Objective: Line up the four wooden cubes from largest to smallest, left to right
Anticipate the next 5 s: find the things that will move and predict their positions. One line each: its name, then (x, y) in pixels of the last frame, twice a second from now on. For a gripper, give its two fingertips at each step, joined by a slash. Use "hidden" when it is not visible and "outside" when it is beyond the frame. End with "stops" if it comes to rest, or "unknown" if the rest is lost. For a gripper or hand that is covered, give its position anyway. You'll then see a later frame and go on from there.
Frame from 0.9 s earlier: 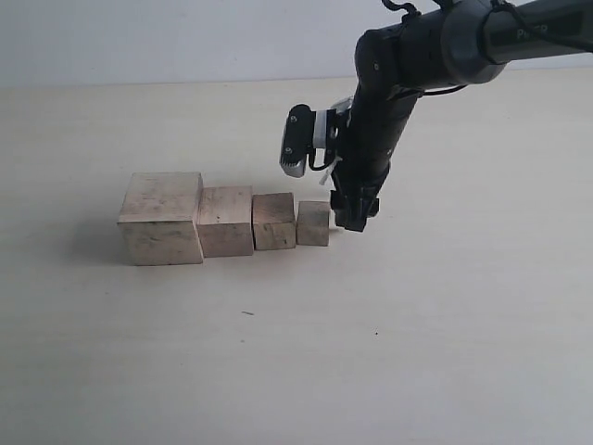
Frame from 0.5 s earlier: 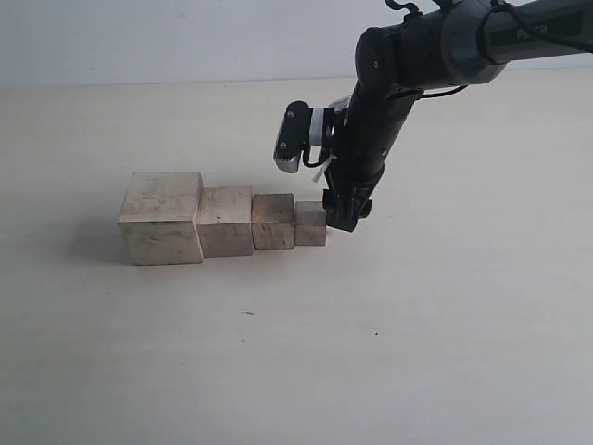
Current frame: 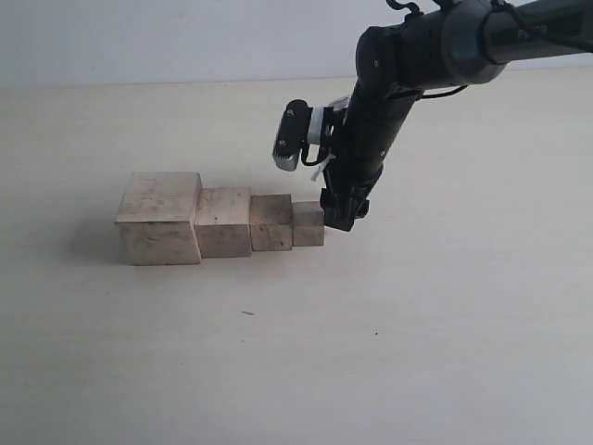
robot's right gripper: (332, 226)/(340, 186) (332, 226)/(341, 186) (347, 172)/(363, 142) (353, 154)/(353, 154) (373, 169)/(374, 169) (414, 67)/(414, 67) outside outside outside stops

